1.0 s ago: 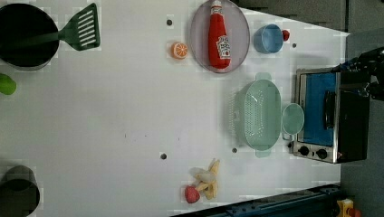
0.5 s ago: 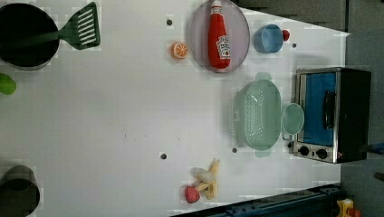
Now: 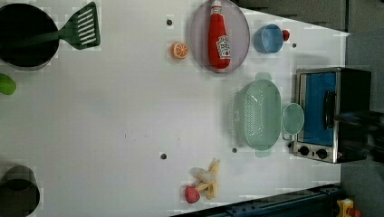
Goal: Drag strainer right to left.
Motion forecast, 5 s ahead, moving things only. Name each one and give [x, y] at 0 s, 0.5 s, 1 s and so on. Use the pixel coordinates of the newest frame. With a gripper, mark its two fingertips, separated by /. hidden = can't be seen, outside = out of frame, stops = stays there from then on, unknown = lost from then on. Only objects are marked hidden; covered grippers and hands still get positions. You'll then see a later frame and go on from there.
green oval strainer: [259, 115] [259, 115] [259, 115] [255, 115] [249, 114] [240, 116] [225, 112] [212, 116] [198, 114] [179, 113] [162, 113]
black robot gripper: [335, 117]/[344, 146] [266, 118]/[276, 142] [247, 98]/[249, 123] [243, 100]/[244, 126] [236, 102]/[238, 129] [225, 102]/[227, 130] [210, 97]/[212, 127] [193, 101]/[197, 131] [178, 97]/[182, 128] [159, 94]/[162, 126] [140, 92]/[142, 124]

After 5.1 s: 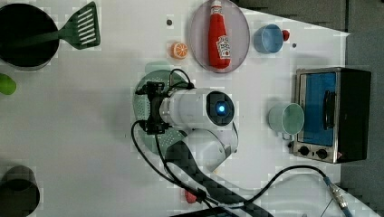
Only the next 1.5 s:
green oval strainer: [161, 112] [154, 116] [146, 118] [147, 118]
black robot gripper: [136, 92]/[139, 124] [130, 98]/[135, 131] [124, 101]/[128, 134] [154, 106]/[164, 138]

